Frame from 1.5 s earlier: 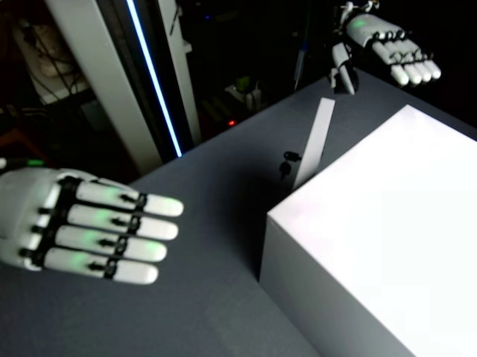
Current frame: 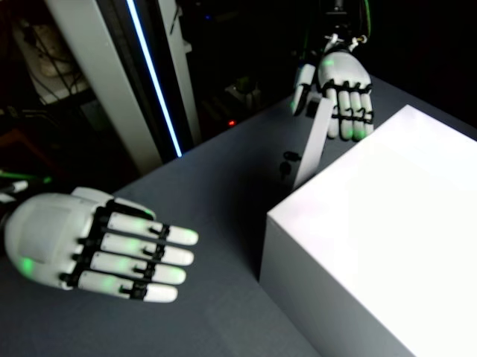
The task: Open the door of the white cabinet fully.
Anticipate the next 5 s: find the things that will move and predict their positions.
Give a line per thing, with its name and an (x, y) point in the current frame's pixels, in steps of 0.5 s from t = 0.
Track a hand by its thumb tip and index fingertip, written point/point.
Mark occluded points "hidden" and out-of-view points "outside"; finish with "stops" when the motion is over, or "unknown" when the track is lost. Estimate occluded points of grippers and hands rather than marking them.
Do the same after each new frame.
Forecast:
white cabinet door: (303, 173) (293, 172) (278, 172) (266, 175) (252, 180) (238, 186) (231, 190) (224, 194) stops
left robot hand: (154, 217)/(198, 238) (155, 219)/(199, 240) (156, 218)/(199, 239) (156, 218)/(199, 239) (157, 217)/(199, 239) (157, 217)/(200, 239) (159, 216)/(201, 239) (160, 214)/(203, 239) (160, 214)/(202, 237) (157, 210)/(198, 231) (154, 205)/(194, 223)
right robot hand: (294, 115)/(332, 138) (289, 116)/(321, 143) (280, 115)/(302, 149) (264, 119)/(278, 153) (247, 128)/(257, 156) (229, 136)/(236, 158) (224, 139)/(229, 160) (219, 141)/(222, 161) (248, 128)/(259, 155) (291, 107)/(326, 119) (319, 92)/(372, 86)

